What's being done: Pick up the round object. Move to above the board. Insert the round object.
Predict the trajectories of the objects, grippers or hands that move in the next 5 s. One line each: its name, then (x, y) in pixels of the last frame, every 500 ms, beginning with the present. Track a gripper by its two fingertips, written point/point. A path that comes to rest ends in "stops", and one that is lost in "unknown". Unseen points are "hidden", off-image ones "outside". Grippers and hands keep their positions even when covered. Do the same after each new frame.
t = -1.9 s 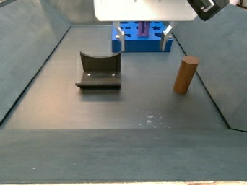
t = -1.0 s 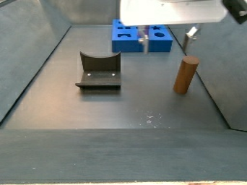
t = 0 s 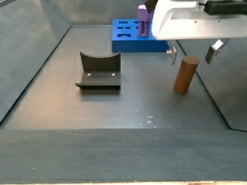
brown cylinder: (186, 75) (187, 75) (187, 75) (187, 75) (191, 69) (195, 53) (199, 34) (204, 14) (210, 2) (211, 0) (211, 0)
gripper: (173, 65)/(205, 63) (173, 71)/(203, 69) (181, 70)/(194, 70) (181, 71)/(195, 70) (186, 65)/(199, 63) (190, 47)/(203, 45) (194, 26)/(207, 24) (199, 2)/outside outside stops

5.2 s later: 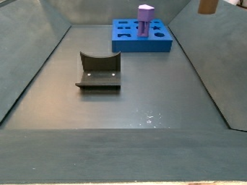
brown cylinder: (211, 0) (211, 0) (211, 0) (207, 0) (189, 0) hidden hidden hidden hidden (140, 9) (141, 14)
gripper: outside outside outside outside outside outside outside outside outside (134, 5)/(144, 4) (135, 9)/(144, 9)

